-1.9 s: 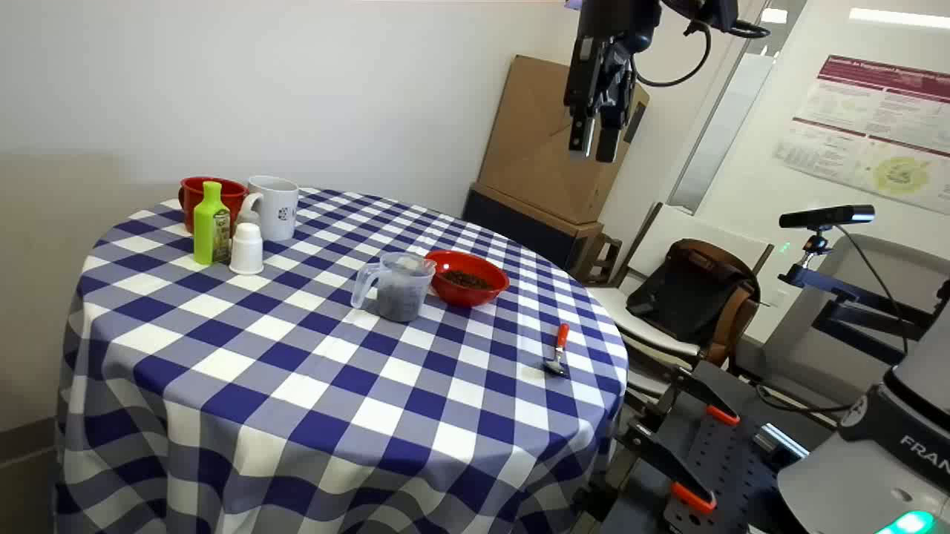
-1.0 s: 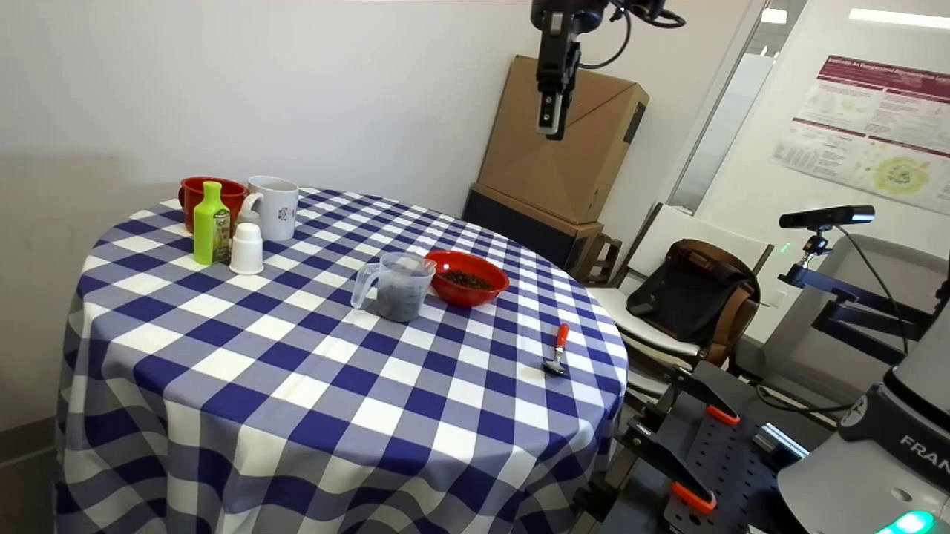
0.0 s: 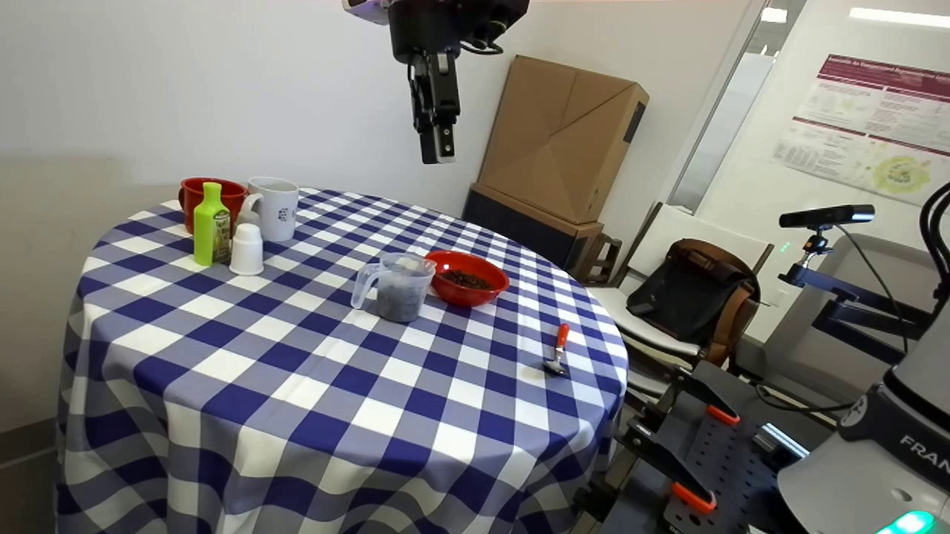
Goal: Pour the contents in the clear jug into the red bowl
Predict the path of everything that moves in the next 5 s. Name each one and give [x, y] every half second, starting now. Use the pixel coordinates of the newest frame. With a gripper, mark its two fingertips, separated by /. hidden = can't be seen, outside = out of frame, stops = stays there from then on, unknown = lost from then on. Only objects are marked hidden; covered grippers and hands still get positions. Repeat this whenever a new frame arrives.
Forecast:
clear plastic jug: [398, 286] [398, 286] [398, 286] [398, 286] [400, 287] [401, 288] [407, 289] [402, 267] [426, 209] [437, 203] [453, 200]
gripper: [432, 164]/[447, 165] [423, 165]/[439, 173] [389, 182]/[413, 200] [391, 215]/[417, 237] [380, 247]/[408, 274] [375, 268]/[395, 289] [378, 278]/[387, 287] [371, 251]/[380, 258] [403, 188]/[412, 191] [420, 176]/[431, 175] [435, 172]/[446, 170]

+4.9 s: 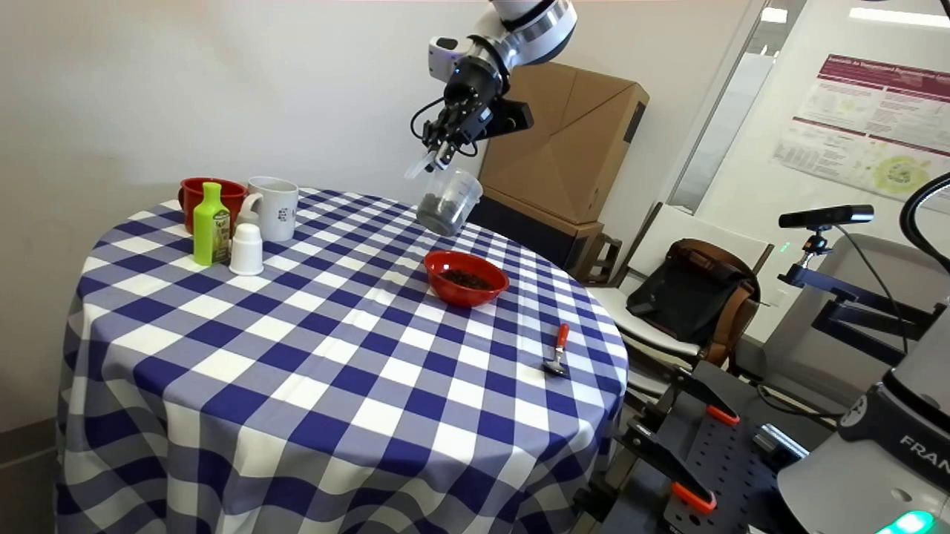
clear plastic jug: [447, 199] [469, 202] [480, 209] [471, 210] [457, 209] [459, 211] [457, 210] [458, 203] [461, 192] [463, 186] [466, 184]
gripper: [429, 173]/[440, 171] [454, 176]/[466, 174] [470, 182]/[484, 181] [466, 190]/[480, 189] [453, 182]/[466, 182] [455, 185]/[468, 185] [455, 187]/[468, 186] [454, 179]/[466, 178] [460, 169]/[473, 167] [462, 161]/[475, 159] [464, 160]/[478, 158]

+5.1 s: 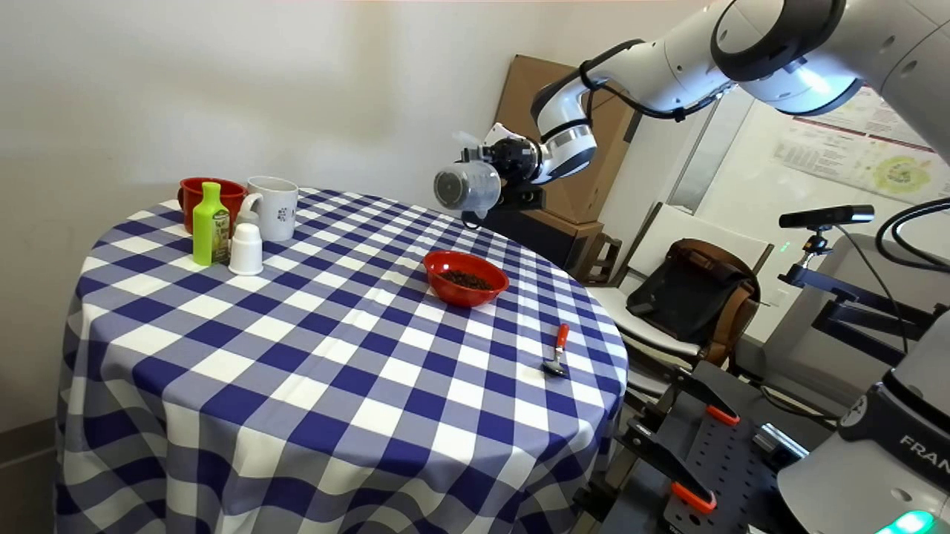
clear plastic jug: [468, 184] [470, 195] [472, 205] [475, 201] [478, 195] [478, 188] [478, 181] [478, 179] [473, 183] [458, 198] [439, 215]
gripper: [465, 160]/[479, 157] [466, 171]/[480, 168] [467, 183]/[481, 179] [472, 181]/[486, 178] [475, 172]/[489, 168] [473, 167]/[487, 164] [473, 160]/[487, 157] [473, 158]/[487, 154] [467, 162]/[481, 158] [455, 173]/[468, 169] [435, 197]/[446, 195]

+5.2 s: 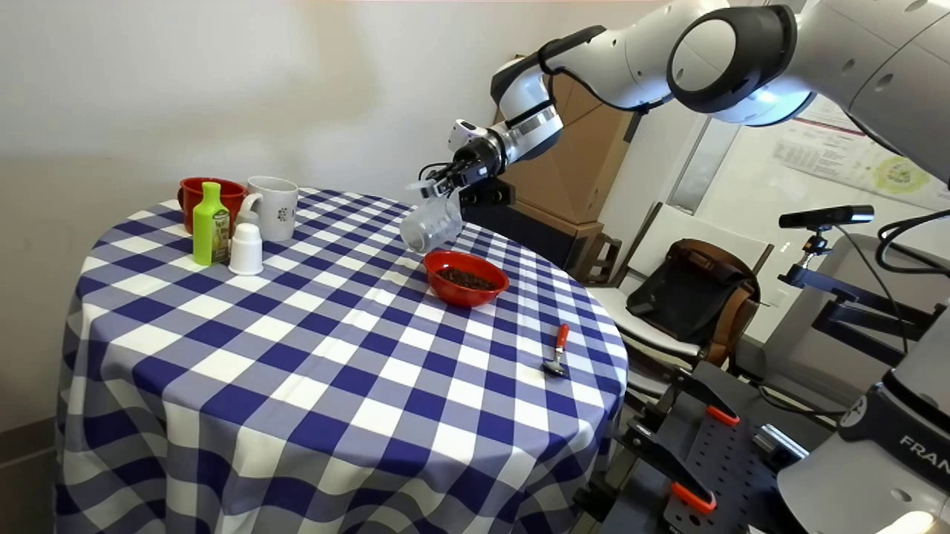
clear plastic jug: [430, 221] [404, 220] [374, 222] [360, 225] [367, 224] [389, 256] [396, 270] [406, 286] stops
gripper: [424, 198]/[435, 197] [395, 193]/[408, 193] [361, 199]/[374, 204] [349, 210]/[363, 218] [356, 210]/[371, 218] [382, 243]/[399, 250] [390, 259]/[407, 265] [399, 278]/[418, 284] [384, 253]/[434, 272] [387, 171]/[437, 197] [394, 110]/[421, 140]

